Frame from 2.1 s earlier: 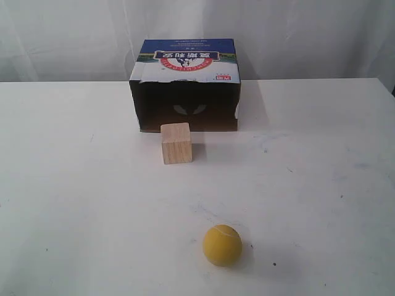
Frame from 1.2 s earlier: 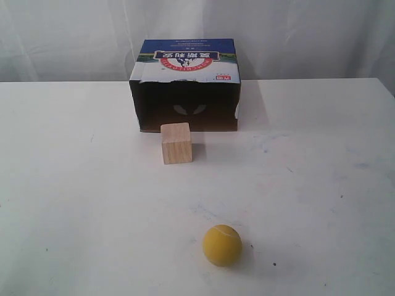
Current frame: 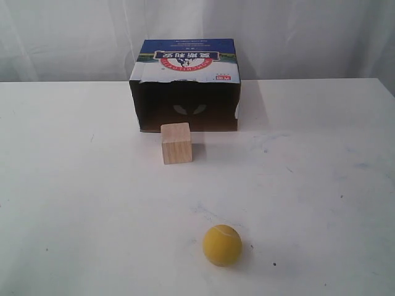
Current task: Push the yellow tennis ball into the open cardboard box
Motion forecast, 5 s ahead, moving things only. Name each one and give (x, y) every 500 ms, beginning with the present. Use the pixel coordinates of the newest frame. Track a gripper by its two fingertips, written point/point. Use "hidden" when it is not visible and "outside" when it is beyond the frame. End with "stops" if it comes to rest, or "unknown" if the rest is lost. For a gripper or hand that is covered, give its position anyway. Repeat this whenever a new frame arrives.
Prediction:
yellow tennis ball: (222, 245) (222, 245) (222, 245) (222, 245) (222, 244) (221, 241) (222, 234) (222, 218) (216, 205) (204, 192) (191, 178)
robot's right gripper: outside outside (278, 135)/(278, 135) (241, 212)/(241, 212) (225, 215)/(225, 215) (217, 239)/(217, 239) (216, 217)/(216, 217) (214, 173)/(214, 173) (213, 186)/(213, 186) (217, 185)/(217, 185) (189, 147)/(189, 147)

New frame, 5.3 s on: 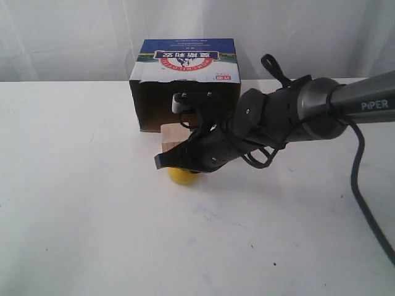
yellow tennis ball: (183, 170) (180, 169) (177, 170) (178, 170) (184, 170) (198, 171) (206, 171) (195, 171) (187, 171) (196, 175) (201, 176)
robot's right gripper: (179, 166)/(180, 166) (181, 138)/(181, 138) (170, 132)/(171, 132) (167, 151)/(167, 151) (169, 169)/(169, 169) (192, 173)/(192, 173) (219, 168)/(219, 168) (198, 140)/(198, 140) (187, 162)/(187, 162) (207, 169)/(207, 169) (194, 145)/(194, 145)

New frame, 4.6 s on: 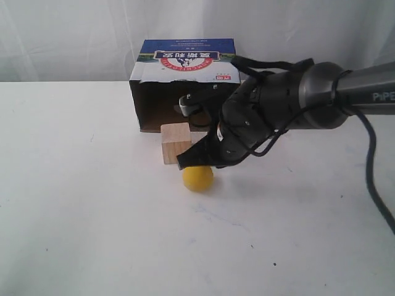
yellow tennis ball: (198, 176) (202, 176) (203, 175) (212, 171) (215, 169) (212, 168) (204, 169) (196, 170) (204, 170) (211, 168) (214, 165)
robot's right gripper: (213, 161)/(213, 161) (189, 150)/(189, 150) (191, 163)/(192, 163) (210, 158)/(210, 158) (217, 151)/(217, 151) (216, 112)/(216, 112) (192, 153)/(192, 153) (190, 166)/(190, 166) (206, 166)/(206, 166) (221, 162)/(221, 162) (224, 152)/(224, 151)

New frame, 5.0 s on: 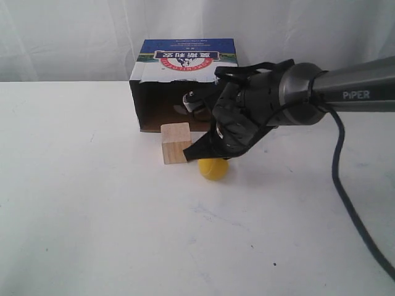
yellow tennis ball: (214, 165) (201, 165) (210, 165) (223, 160) (223, 152) (226, 144) (227, 144) (225, 148) (219, 134) (211, 115) (198, 100)
robot's right gripper: (224, 152)/(224, 151) (193, 151)/(193, 151) (208, 154)/(208, 154) (233, 148)/(233, 148) (209, 140)/(209, 140) (218, 134)/(218, 134) (219, 129)/(219, 129) (241, 147)/(241, 147) (213, 172)/(213, 172) (192, 90)/(192, 89) (201, 100)/(201, 100)

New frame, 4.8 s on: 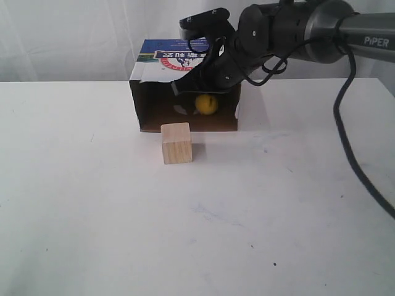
yellow tennis ball: (207, 104) (185, 94) (164, 85) (170, 87) (182, 91) (181, 90) (175, 89) (164, 85) (167, 81) (171, 80) (173, 81)
robot's right gripper: (198, 93)/(198, 93) (268, 139)/(268, 139) outside outside outside outside outside outside outside stops

